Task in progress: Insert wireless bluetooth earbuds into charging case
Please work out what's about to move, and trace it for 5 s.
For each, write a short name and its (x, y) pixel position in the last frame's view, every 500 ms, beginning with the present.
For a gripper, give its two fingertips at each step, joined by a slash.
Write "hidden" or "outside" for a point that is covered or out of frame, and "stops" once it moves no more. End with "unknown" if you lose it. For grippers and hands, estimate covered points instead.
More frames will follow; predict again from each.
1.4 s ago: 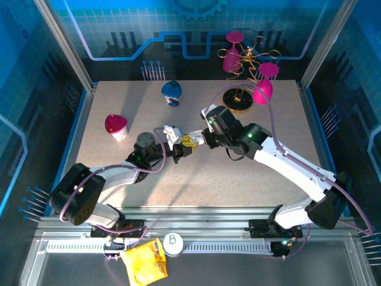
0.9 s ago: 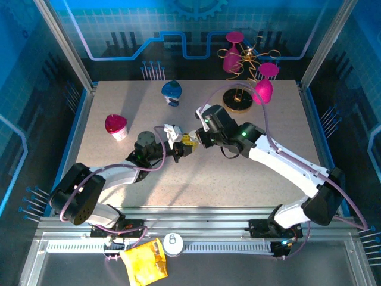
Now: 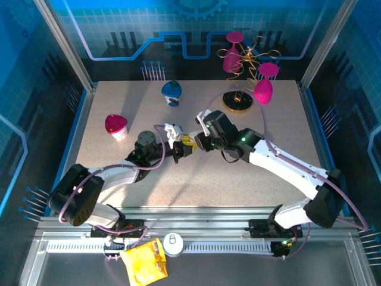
white earbud charging case: (196, 138) (198, 138) (199, 139) (198, 140) (197, 139) (197, 142) (197, 139) (199, 141) (203, 143) (214, 140) (221, 147)
robot's left gripper: (196, 139)/(198, 142) (197, 137)/(199, 141) (198, 141)/(199, 145) (197, 141)/(198, 145) (196, 140)/(198, 144) (196, 143)/(197, 146) (195, 139)/(197, 142) (198, 140)/(198, 143) (199, 136)/(199, 150) (193, 134)/(201, 153) (194, 145)/(202, 164)
robot's right gripper: (200, 136)/(207, 133) (205, 130)/(219, 125) (198, 130)/(213, 128) (201, 135)/(215, 133) (204, 131)/(217, 131) (202, 132)/(214, 132) (205, 137)/(217, 135) (203, 144)/(208, 138) (202, 143)/(203, 141) (219, 139)/(221, 139) (222, 146)/(225, 148)

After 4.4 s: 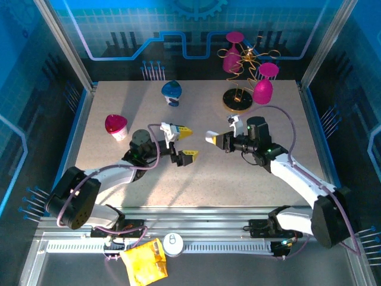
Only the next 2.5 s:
white earbud charging case: (213, 138) (221, 147) stops
robot's left gripper: (193, 131)/(199, 151) (194, 144)/(202, 164) (188, 139)/(199, 156) (147, 126)/(166, 136) (126, 133)/(146, 135) (125, 130)/(145, 131)
robot's right gripper: (215, 137)/(217, 137) (222, 146)/(224, 147) (224, 142)/(236, 148) (249, 127)/(271, 129) (254, 138)/(275, 139) (250, 134)/(270, 134)

